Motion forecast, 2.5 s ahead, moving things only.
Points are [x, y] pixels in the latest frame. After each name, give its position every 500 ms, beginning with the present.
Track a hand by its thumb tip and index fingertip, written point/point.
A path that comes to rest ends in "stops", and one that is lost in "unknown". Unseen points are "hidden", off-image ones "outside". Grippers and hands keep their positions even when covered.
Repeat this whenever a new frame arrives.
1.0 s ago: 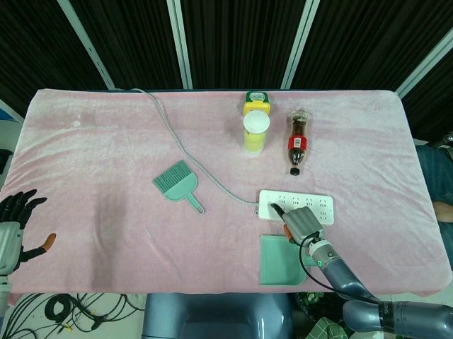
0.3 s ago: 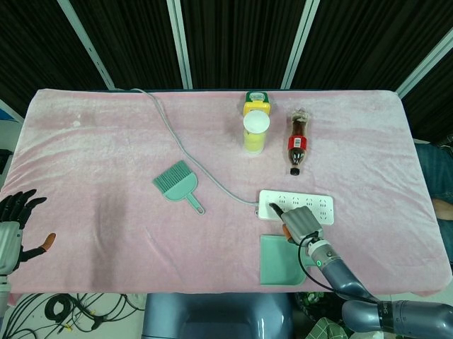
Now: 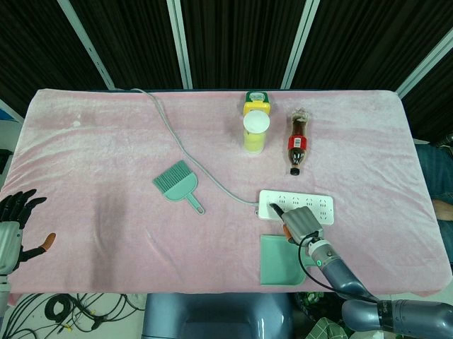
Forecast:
right robot hand: [285, 225]/[271, 204] [285, 226]/[271, 205] [286, 226]/[271, 205] [285, 220]/[271, 197] [333, 222]/[327, 175] [375, 240]/[378, 194]

